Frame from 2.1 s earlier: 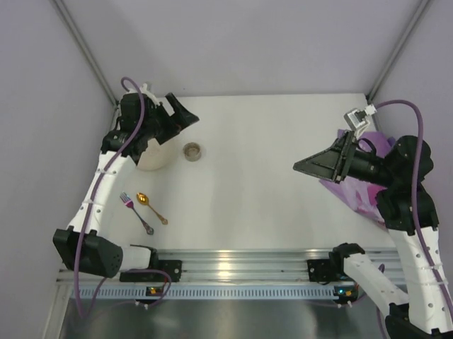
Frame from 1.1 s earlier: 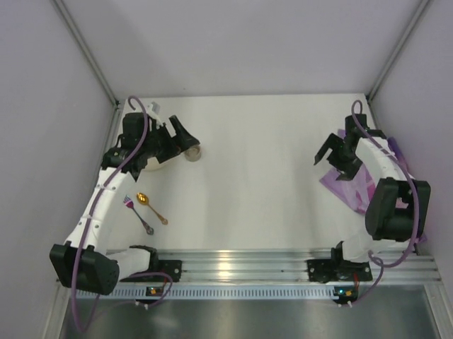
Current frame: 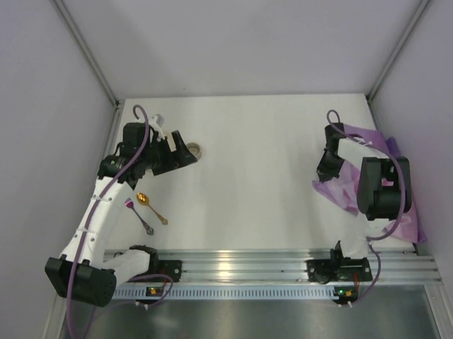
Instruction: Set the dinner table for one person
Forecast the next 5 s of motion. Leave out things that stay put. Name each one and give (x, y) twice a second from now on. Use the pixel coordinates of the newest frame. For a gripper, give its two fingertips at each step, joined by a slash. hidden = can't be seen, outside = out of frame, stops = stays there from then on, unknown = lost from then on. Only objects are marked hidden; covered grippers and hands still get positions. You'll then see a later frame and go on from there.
purple Elsa placemat: (370, 182) (327, 183) (288, 191) (275, 195) (273, 196) (273, 196) (271, 187) stops
robot's left gripper: (176, 166)/(196, 159) (170, 163)/(191, 156) (160, 161)/(182, 153) (155, 163)/(178, 154) (167, 155)/(188, 147) (171, 154)/(191, 145) (171, 157)/(191, 150) (169, 155)/(186, 149) (175, 156)/(186, 151) (181, 153)/(186, 151) (178, 150)/(179, 149)
robot's right gripper: (322, 180)/(322, 181) (255, 197)/(256, 197) (208, 203)/(208, 202) (197, 222)/(217, 214) (264, 175)/(281, 177) (274, 182)/(278, 183) (269, 171)/(273, 171) (270, 164)/(279, 164) (290, 164)/(305, 165) (298, 187)/(313, 188) (292, 180)/(306, 182)

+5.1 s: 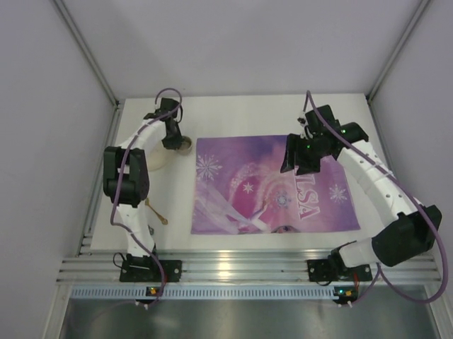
small beige cup: (184, 145) (207, 143) (223, 146) (230, 151) (250, 151) (289, 150) (313, 148) (319, 147) (319, 147) hidden (319, 147)
cream plate: (151, 150) (151, 150) (151, 150) (151, 150) (151, 150) (151, 150) (151, 150) (151, 150) (151, 150) (151, 148) (162, 144)
robot's left gripper: (176, 148)/(177, 148) (207, 139)/(208, 139) (216, 148)/(217, 148) (221, 151)/(222, 151) (229, 143)/(240, 144) (203, 139)/(221, 138) (171, 153)/(188, 148) (160, 163)/(175, 155) (148, 165)/(159, 154) (148, 172)/(158, 160) (153, 158)/(153, 158)
robot's right gripper: (282, 171)/(296, 173) (237, 141)/(250, 144) (230, 147)/(241, 149) (236, 149)/(238, 149) (247, 153)/(249, 153) (286, 156)/(287, 156) (325, 150)/(325, 150) (321, 150)/(333, 155) (303, 141)/(323, 149) (304, 166)/(325, 174) (306, 170)/(327, 177)

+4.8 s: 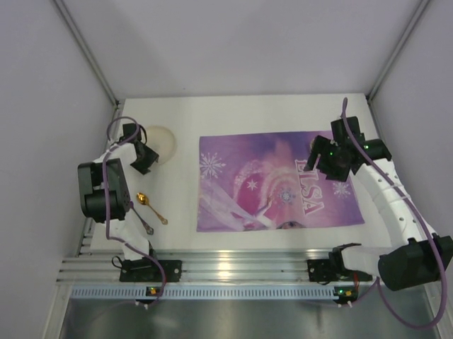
cream plate: (151, 146) (173, 142) (238, 132) (271, 169) (269, 178) stops
gold spoon: (151, 208) (151, 208) (151, 208) (151, 208) (151, 208) (151, 208) (151, 208) (151, 208) (151, 208) (153, 207) (172, 187)
robot's left gripper: (150, 170)/(156, 162) (156, 155)/(157, 155) (212, 125)/(212, 125) (253, 170)/(253, 170) (243, 169)/(249, 170) (200, 152)/(220, 150) (136, 208)/(152, 195) (147, 216)/(156, 205) (148, 213)/(156, 205) (154, 208)/(155, 208) (166, 182)/(166, 182)
robot's right gripper: (306, 169)/(327, 177) (306, 170)/(326, 177) (307, 170)/(327, 176) (313, 184)/(334, 191) (316, 195)/(337, 203) (315, 196)/(336, 203) (311, 201)/(331, 207) (309, 205)/(329, 211) (310, 206)/(330, 211) (310, 207)/(330, 213) (289, 200)/(310, 206)

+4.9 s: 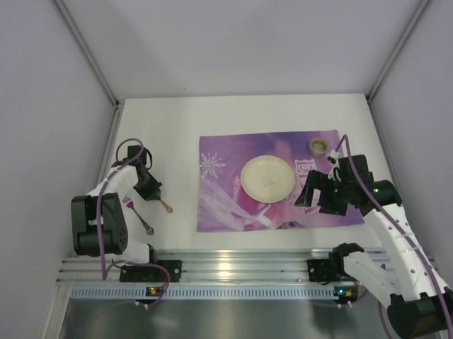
gold spoon: (156, 197) (235, 147) (258, 150) (268, 151) (280, 158) (298, 171) (306, 177) (306, 178) (312, 182) stops
robot's left gripper: (159, 198)/(159, 198) (236, 147)/(236, 147) (268, 152)/(268, 152) (269, 152)/(269, 152) (275, 157)/(276, 157) (248, 157)/(269, 151) (211, 159)/(230, 149) (203, 163)/(222, 152) (202, 162)/(221, 152) (191, 164)/(210, 153) (130, 202)/(146, 184)
robot's right gripper: (296, 203)/(319, 210) (260, 186)/(277, 189) (256, 171)/(271, 173) (266, 171)/(266, 171) (276, 175)/(276, 175) (297, 189)/(297, 190) (305, 195)/(305, 195) (305, 194)/(305, 194) (310, 197)/(311, 197) (311, 198)/(329, 202) (311, 192)/(330, 197)

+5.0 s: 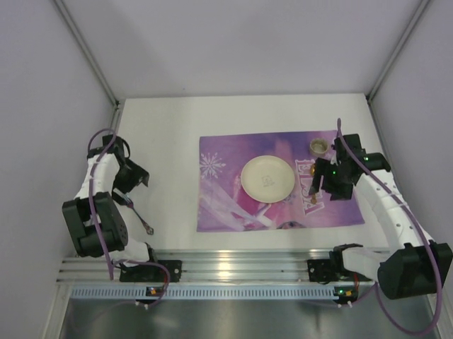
iridescent purple fork: (137, 213) (137, 213) (137, 213) (141, 207) (181, 155) (223, 172) stops
robot's left gripper: (129, 204)/(146, 187) (126, 222)/(143, 205) (131, 216)/(141, 205) (140, 205)/(140, 205) (180, 149)/(180, 149) (225, 167)/(225, 167) (216, 172)/(227, 171) (176, 147)/(198, 147) (154, 156)/(174, 156) (155, 168)/(175, 168) (154, 165)/(175, 166)
robot's right gripper: (311, 193)/(330, 198) (305, 201)/(325, 205) (306, 203)/(325, 206) (307, 204)/(327, 207) (305, 194)/(330, 201) (309, 202)/(335, 210) (310, 205)/(336, 213) (313, 188)/(339, 196) (314, 188)/(338, 191) (312, 181)/(336, 184) (311, 182)/(334, 183)

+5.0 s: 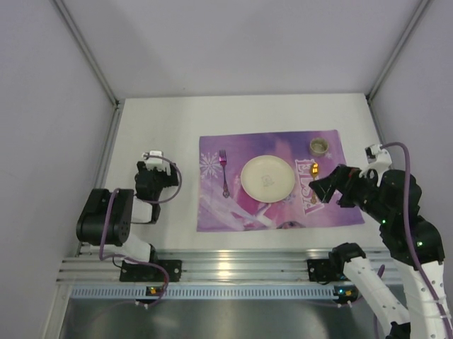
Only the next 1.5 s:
robot's right gripper: (311, 182)/(334, 183) (310, 182)/(333, 183) (309, 186)/(331, 187) (297, 201)/(315, 201)

